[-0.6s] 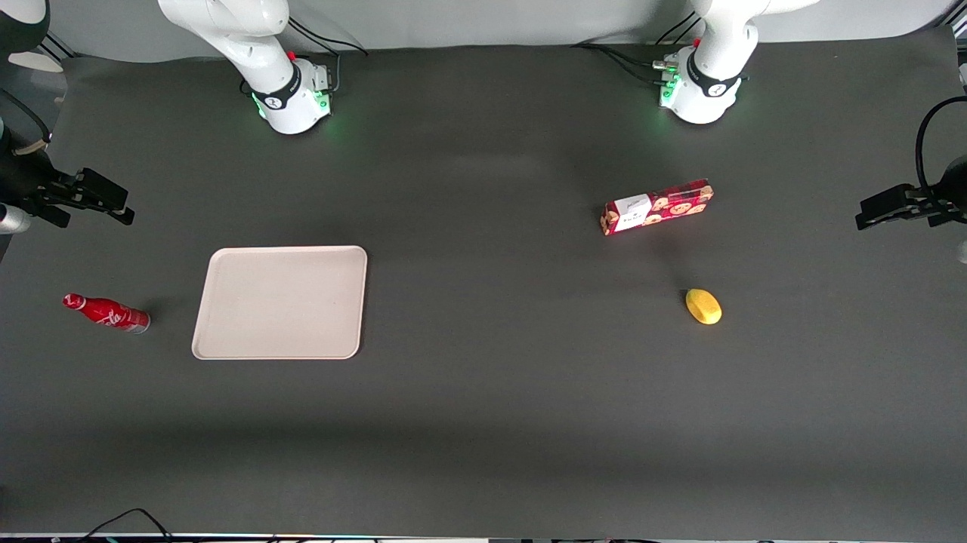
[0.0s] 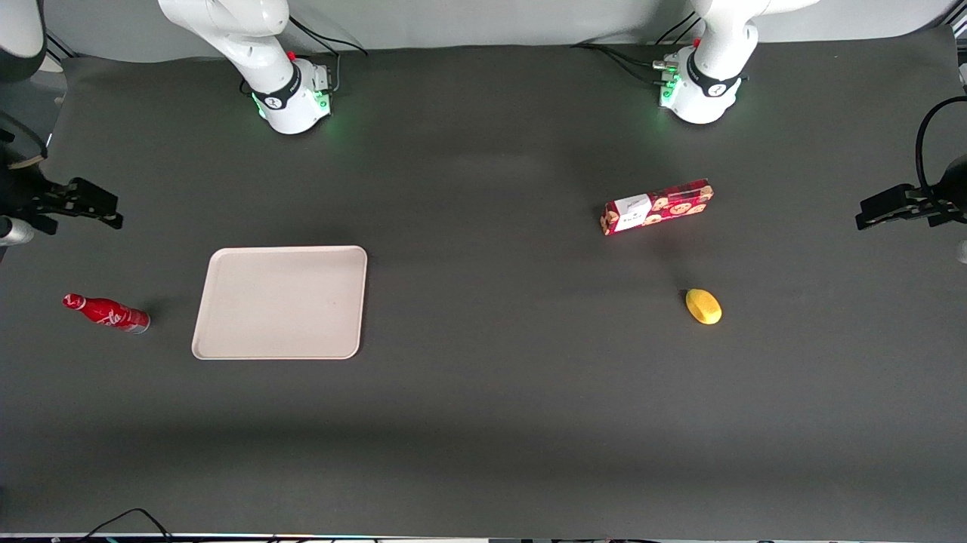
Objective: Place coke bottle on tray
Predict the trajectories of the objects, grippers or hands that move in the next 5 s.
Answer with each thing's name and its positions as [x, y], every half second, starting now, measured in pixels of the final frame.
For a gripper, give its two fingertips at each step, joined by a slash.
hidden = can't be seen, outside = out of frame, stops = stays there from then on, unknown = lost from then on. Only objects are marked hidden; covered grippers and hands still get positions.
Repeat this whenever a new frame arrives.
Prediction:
red coke bottle: [109, 314] [109, 314] [109, 314] [109, 314] [109, 314] [100, 318] [76, 302] [136, 285] [172, 287] [193, 295] [205, 300]
left gripper: [121, 225]/[116, 204] [114, 249]/[106, 233] [108, 272]/[95, 263] [101, 296]/[85, 293] [95, 298]/[82, 301] [83, 303]/[70, 309] [55, 286]/[40, 293] [118, 269]/[107, 275] [157, 272]/[147, 278] [179, 281]/[169, 286] [193, 287]/[183, 291]

